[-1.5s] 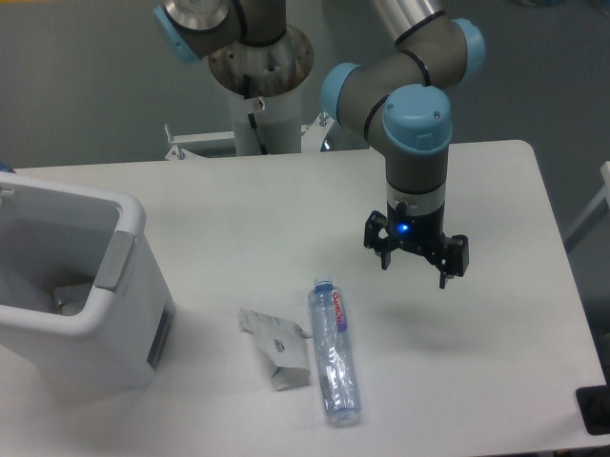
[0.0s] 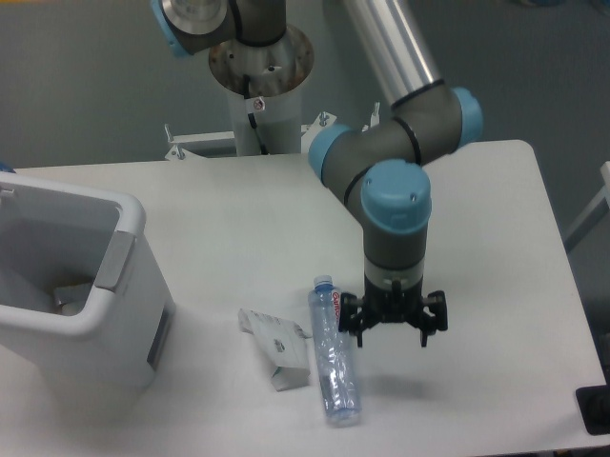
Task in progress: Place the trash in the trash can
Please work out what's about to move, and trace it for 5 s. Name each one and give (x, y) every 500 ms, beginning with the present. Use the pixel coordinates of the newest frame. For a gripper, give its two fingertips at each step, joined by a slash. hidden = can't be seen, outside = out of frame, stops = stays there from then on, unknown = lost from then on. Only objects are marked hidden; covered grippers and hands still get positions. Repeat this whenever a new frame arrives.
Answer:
clear plastic bottle: (335, 351) (335, 351) (335, 351) (335, 351) (336, 351) (338, 351) (340, 351) (347, 351) (352, 352) (322, 356) (245, 326)
gripper: (420, 342)/(362, 342) (408, 371)/(351, 380) (392, 399)/(336, 407) (377, 398)/(323, 404) (370, 397)/(316, 403) (365, 395)/(319, 400) (349, 398)/(335, 399) (361, 397)/(346, 399) (377, 403)/(360, 405) (345, 408)/(325, 407) (251, 388)/(227, 381)

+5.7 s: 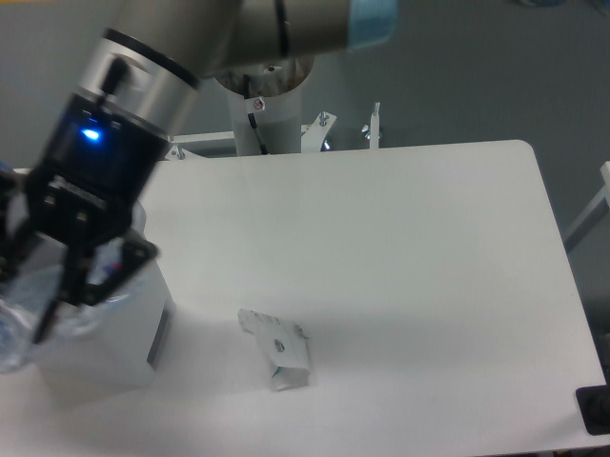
clear plastic bottle: (57, 303) (27, 286) hidden hidden hidden hidden hidden hidden hidden hidden hidden
crumpled white wrapper: (277, 348) (277, 348) (277, 348) (277, 348) (277, 348) (277, 348) (277, 348) (277, 348) (279, 351) (282, 355) (267, 360)
gripper: (29, 330)/(3, 317) outside (6, 331)/outside (81, 325)/outside (277, 335)/(198, 314) (352, 331)/(288, 315) (350, 342)/(293, 325) (325, 356)/(273, 337) (289, 347)/(238, 333) (278, 344)/(266, 342) (276, 342)/(276, 342)

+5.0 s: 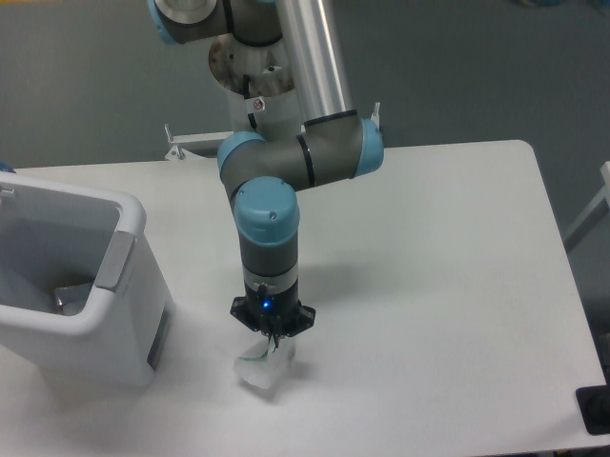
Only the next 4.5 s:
crumpled white wrapper: (267, 360) (274, 366) (243, 348) (212, 331) (181, 314) (62, 263) (54, 265) (74, 293) stops
gripper: (276, 342)/(276, 342) (291, 348)/(291, 348) (298, 347)/(298, 347) (280, 336)/(280, 336) (209, 289)/(209, 289) (68, 236)/(68, 236) (91, 247)/(23, 208) (222, 270)/(150, 243) (375, 305)/(305, 288) (452, 311)/(386, 302)

